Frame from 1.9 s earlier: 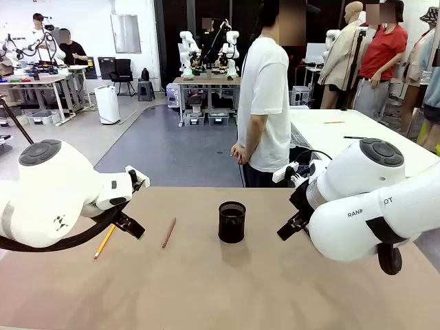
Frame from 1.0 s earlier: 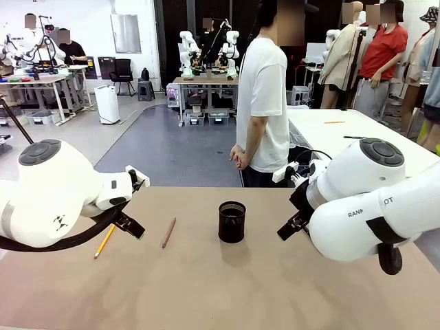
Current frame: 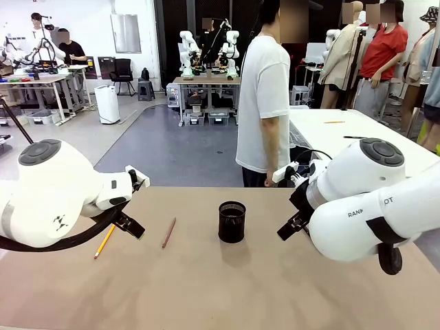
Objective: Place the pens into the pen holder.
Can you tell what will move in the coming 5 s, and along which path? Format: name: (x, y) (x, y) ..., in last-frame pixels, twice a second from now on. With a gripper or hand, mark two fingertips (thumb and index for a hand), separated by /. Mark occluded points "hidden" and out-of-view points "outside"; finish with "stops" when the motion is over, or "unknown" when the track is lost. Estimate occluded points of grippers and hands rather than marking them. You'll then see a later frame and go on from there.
hand on the left: (274, 185)/(271, 188) (279, 184)/(275, 187) (285, 184)/(280, 187) (287, 184)/(281, 187) stops
robot's left gripper: (140, 237)/(119, 223) (146, 242)/(126, 228) (131, 212)/(119, 199) (109, 189)/(101, 171) (108, 179)/(101, 160) (107, 179)/(99, 161) (88, 163)/(80, 148) (83, 154)/(75, 139) stops
robot's right gripper: (302, 220)/(280, 237) (282, 227)/(261, 243) (284, 205)/(268, 219) (299, 178)/(290, 190) (306, 159)/(298, 170) (306, 162)/(298, 174) (314, 145)/(310, 157) stops

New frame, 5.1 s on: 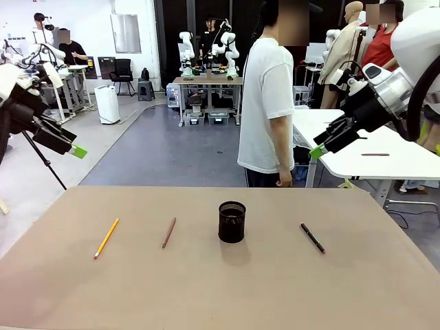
yellow pencil: (334, 122) (334, 122) (334, 122) (334, 122) (328, 123) (321, 123) (314, 123) hidden hidden hidden (316, 129)
hand on the left: (289, 184)/(284, 187) (289, 184)/(284, 187) (283, 185)/(276, 187) (279, 185)/(273, 187) (288, 169)/(284, 171) (299, 149)/(298, 152) (311, 128)/(311, 132) (319, 130)/(321, 134) (319, 135)/(321, 140) (326, 129)/(329, 132) (318, 126)/(320, 130)
hand on the right: outside outside (323, 116)/(331, 117) (324, 122)/(331, 122) (319, 123)/(325, 123) (312, 123)/(317, 124) (305, 124)/(309, 124) (322, 126)/(328, 126) (344, 135)/(351, 136) (327, 126)/(331, 125) outside
robot's left gripper: (83, 154)/(75, 139) (78, 168)/(63, 153) (98, 190)/(70, 181) (109, 199)/(80, 192) (112, 208)/(83, 203) (130, 220)/(102, 219) (125, 227)/(98, 225) (125, 231)/(98, 230) (124, 233)/(99, 231) (118, 232)/(107, 231) (113, 234)/(111, 234)

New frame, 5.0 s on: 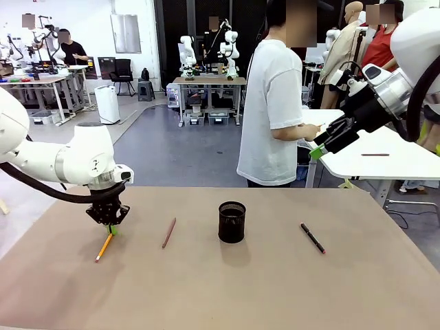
yellow pencil: (107, 241) (124, 224) (144, 187) (154, 165) (152, 169) (182, 164) (216, 151) (227, 158) (225, 162) (211, 160) (184, 160)
yellow pencil: (316, 129) hidden hidden hidden (306, 109) (303, 108) (302, 109) (290, 114) (278, 121) (272, 128) (289, 139)
black pen with red end: hidden hidden hidden hidden (305, 109) (303, 107) (303, 109) (290, 114) (277, 121) (268, 128) (241, 139)
reddish-brown pen: (375, 155) (375, 155) (375, 154) (357, 142) (312, 116) (301, 111) (300, 111) (289, 115) (277, 122) (272, 130) (288, 144)
hand on the left: (318, 126)/(320, 130) (326, 126)/(328, 130) (346, 139)/(351, 141) (352, 143)/(359, 144) (314, 117)/(317, 119) (301, 115)/(303, 118) (302, 113)/(304, 117) (295, 114)/(298, 117) (280, 119)/(284, 123) (268, 124)/(272, 129) (238, 131)/(236, 137)
hand on the right: outside outside (360, 149)/(371, 144) outside (304, 107)/(308, 109) (302, 107)/(306, 111) (302, 108)/(306, 112) (291, 110)/(296, 113) (279, 117)/(282, 120) (273, 126)/(270, 131) (287, 137)/(283, 144)
robot's left gripper: (113, 234)/(111, 234) (135, 224)/(133, 224) (154, 174)/(153, 175) (159, 153)/(159, 152) (158, 158)/(158, 157) (188, 152)/(188, 151) (220, 143)/(219, 141) (229, 149)/(228, 147) (230, 156)/(230, 155) (219, 153)/(218, 152) (187, 151)/(187, 150)

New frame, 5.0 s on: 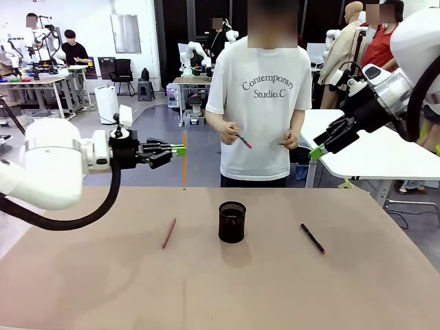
yellow pencil: (184, 160) (156, 160) (151, 157) stops
yellow pencil: (289, 139) (291, 142) (281, 146) (260, 147) (241, 150) (227, 190) (227, 210) (228, 214) stops
black pen with red end: (241, 139) (223, 175) (228, 212) (228, 216) stops
reddish-brown pen: (288, 144) (292, 147) (284, 151) (268, 152) (267, 153) (275, 152) (273, 154) (254, 161) (240, 185) (226, 208) (228, 213)
hand on the left: (238, 131)/(236, 137) (219, 155)/(217, 163) (228, 205)/(231, 202) (244, 159)/(246, 161) (236, 140)/(235, 145) (219, 175)/(218, 180) (228, 166)/(224, 173) (252, 158)/(252, 163) (236, 177)/(241, 177) (221, 196)/(231, 192) (217, 187)/(216, 188)
hand on the right: (287, 137)/(283, 144) (289, 140)/(287, 148) (280, 142)/(276, 151) (261, 144)/(258, 152) (260, 147)/(259, 156) (271, 147)/(270, 155) (271, 150)/(267, 158) (263, 156)/(260, 163) (276, 171)/(276, 175) (289, 185)/(293, 188) (295, 185)/(298, 188)
robot's left gripper: (187, 151)/(187, 150) (159, 151)/(158, 150) (152, 149)/(151, 148) stops

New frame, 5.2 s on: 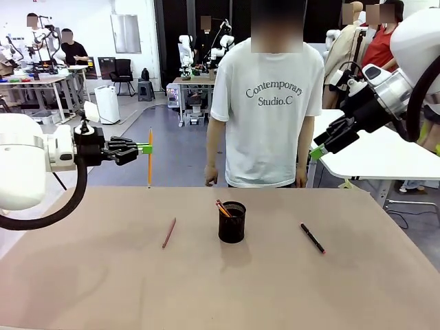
yellow pencil: (150, 158) (150, 158) (166, 152) (202, 154) (224, 159) (226, 163) (232, 178) (239, 199) (241, 204) stops
robot's left gripper: (151, 149)/(151, 148) (151, 149)/(151, 148) (168, 143)/(167, 142) (211, 143)/(211, 142) (226, 154)/(226, 152) (225, 153)/(225, 152) (234, 172)/(234, 171) (239, 183)/(238, 178) (237, 186)/(235, 172) stops

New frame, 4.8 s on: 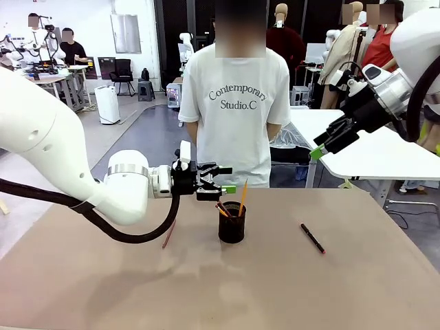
robot's left gripper: (236, 189)/(232, 171) (233, 187)/(229, 168) (209, 177)/(201, 159) (195, 187)/(183, 172) (186, 197)/(172, 186) (189, 201)/(174, 190) (182, 208)/(161, 204) (178, 221)/(156, 216) (178, 223)/(156, 216) (180, 226)/(157, 221) (179, 230)/(156, 225)

